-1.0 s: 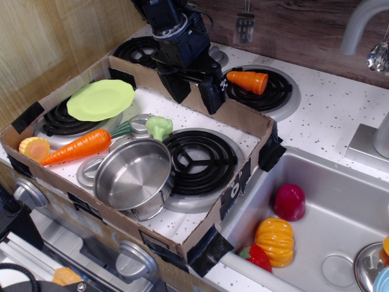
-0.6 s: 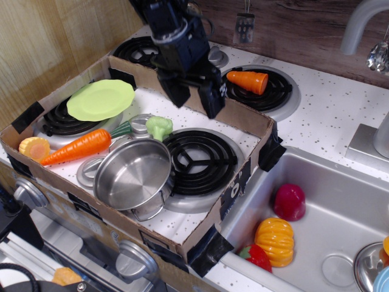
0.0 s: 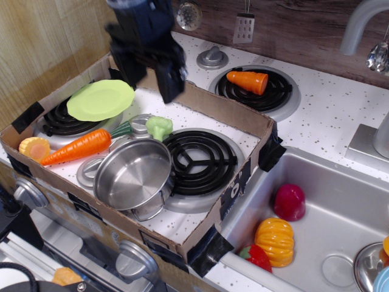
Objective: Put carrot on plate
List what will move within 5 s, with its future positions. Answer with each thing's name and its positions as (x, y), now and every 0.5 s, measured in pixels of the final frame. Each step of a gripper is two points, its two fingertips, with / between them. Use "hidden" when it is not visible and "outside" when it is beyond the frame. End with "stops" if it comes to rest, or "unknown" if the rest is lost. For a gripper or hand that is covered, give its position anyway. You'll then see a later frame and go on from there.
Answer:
orange toy carrot with green stem: (88, 144) (88, 144) (88, 144) (88, 144) (88, 144) (88, 143) (89, 142) (81, 120) (74, 99) (92, 90) (106, 89)
black robot gripper: (133, 88)/(168, 102) (96, 107)/(128, 127) (70, 122)/(97, 147) (54, 131)/(79, 156) (49, 135)/(72, 161) (59, 136)/(80, 161) (77, 140)/(90, 158) (71, 119)/(83, 136) (66, 98)/(77, 113) (84, 90)/(94, 104) (97, 87)/(106, 102)

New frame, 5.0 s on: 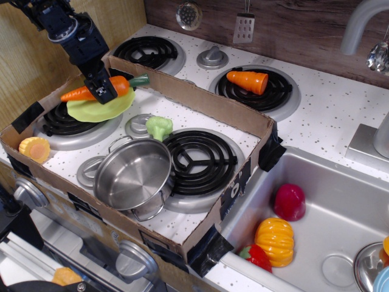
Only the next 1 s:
black robot gripper: (97, 87)/(106, 102) (90, 59)/(103, 78) (82, 17)/(94, 35)

